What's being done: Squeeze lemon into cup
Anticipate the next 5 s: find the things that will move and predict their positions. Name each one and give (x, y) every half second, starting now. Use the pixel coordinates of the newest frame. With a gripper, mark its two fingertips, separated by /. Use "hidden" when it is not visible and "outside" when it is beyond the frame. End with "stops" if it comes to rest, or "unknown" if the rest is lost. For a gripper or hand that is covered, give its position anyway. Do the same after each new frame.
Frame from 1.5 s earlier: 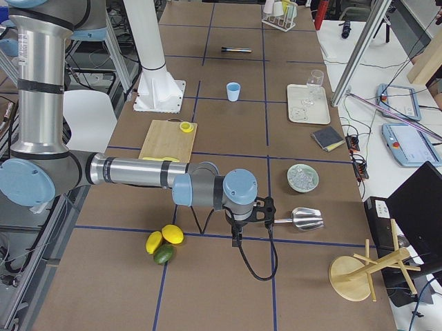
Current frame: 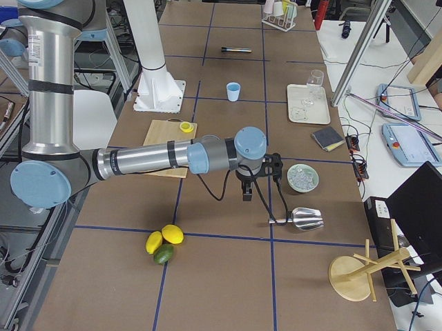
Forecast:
robot's left gripper: outside outside/(254, 5) (258, 2)/(255, 8) (258, 6)/(255, 11) (258, 9)/(255, 14) stops
robot's right gripper: (245, 162)/(245, 184) (237, 128)/(235, 146) (218, 117)/(215, 133) (200, 117)/(198, 131) (192, 115)/(190, 127) (191, 114)/(189, 126) (190, 120)/(188, 131) (189, 121)/(188, 133) stops

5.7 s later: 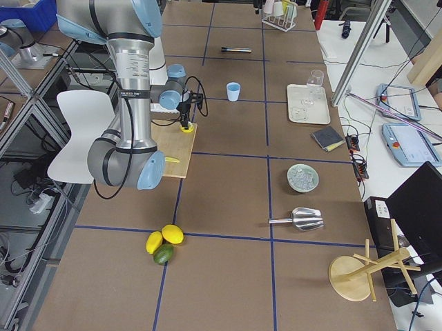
lemon slice: (187, 126) (188, 124) (197, 115) (208, 106) (218, 96) (226, 87) (230, 85) (234, 84) hidden hidden hidden
robot's right gripper: (188, 122)/(187, 129) (189, 120)/(188, 127) (193, 117)/(191, 124) (204, 106)/(202, 113) (220, 91)/(219, 98) (228, 83)/(227, 90) (234, 81)/(232, 88) (237, 80)/(236, 87) (237, 80)/(236, 88) (237, 80)/(235, 89) (236, 76)/(234, 88)

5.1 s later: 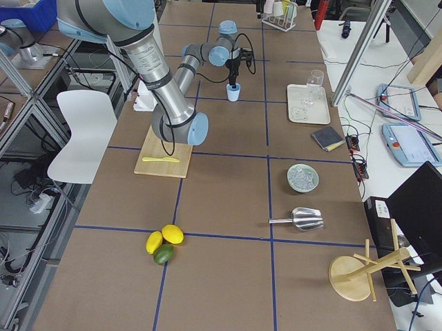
steel muddler with black tip: (236, 50) (236, 50) (236, 50) (236, 50) (236, 50) (236, 50) (236, 50) (236, 50) (238, 48) (246, 42) (256, 34)
robot's left gripper: (261, 14)/(259, 19) (257, 29)/(255, 35) (249, 34)/(248, 41) (241, 42)/(240, 50) (241, 44)/(240, 52) (241, 46)/(240, 54) (242, 47)/(241, 54) (241, 48)/(240, 54) (241, 51)/(240, 53) (247, 44)/(247, 47) (262, 33)/(262, 36)
robot's right gripper: (236, 77)/(234, 88) (245, 89)/(245, 101) (261, 107)/(264, 120) (268, 124)/(274, 139) stops

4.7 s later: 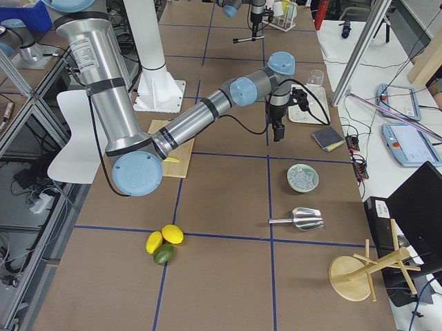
steel muddler with black tip: (249, 39) (262, 30) (267, 26) (267, 25) (268, 24) (267, 24) (263, 28) (254, 38) (245, 48) (240, 56) (240, 60)
robot's left gripper: (253, 39)/(253, 41) (267, 30)/(267, 33) (276, 17)/(276, 20) (275, 22)/(274, 25) (275, 19)/(273, 21) (273, 19)/(271, 21) (267, 24)/(265, 26) (259, 30)/(257, 31) (247, 46)/(245, 48) (244, 51)/(242, 53) (245, 55)/(243, 57)
robot's right gripper: (270, 124)/(276, 141) (268, 125)/(273, 143) (267, 124)/(271, 142) (265, 139)/(269, 158) (256, 180)/(261, 203) (248, 197)/(253, 221) (249, 204)/(254, 229) (251, 206)/(254, 230) (253, 204)/(256, 229) stops

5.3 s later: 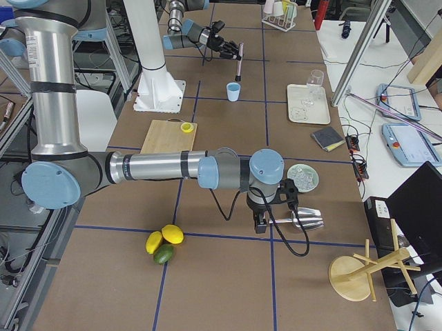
steel muddler with black tip: (240, 62) (237, 67) (235, 72) (233, 75) (233, 77) (233, 72) (237, 59) (243, 48) (250, 45) (256, 41) (256, 40)
robot's left gripper: (243, 57)/(241, 59) (243, 61)/(241, 64) (238, 66)/(236, 69) (237, 71)/(235, 74) (237, 72)/(235, 74) (237, 68)/(235, 70) (239, 53)/(237, 55) (249, 39)/(246, 42) (259, 35)/(256, 38) (262, 37)/(259, 40) (262, 31)/(259, 33)

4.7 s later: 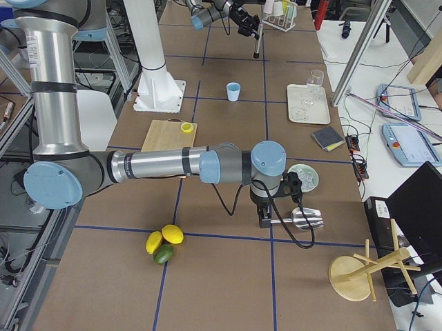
steel muddler with black tip: (259, 40) (254, 40) (249, 40) (244, 41) (244, 40) stops
robot's left gripper: (263, 36)/(259, 39) (261, 29)/(258, 31) (253, 37)/(251, 39) (250, 39)/(248, 42) (249, 41)/(248, 44) (250, 38)/(249, 41) (248, 40)/(247, 43) stops
robot's right gripper: (258, 198)/(262, 223) (258, 198)/(262, 223) (258, 197)/(262, 222) (259, 196)/(263, 220) (260, 194)/(264, 218) (261, 192)/(266, 216) (263, 191)/(269, 215) stops

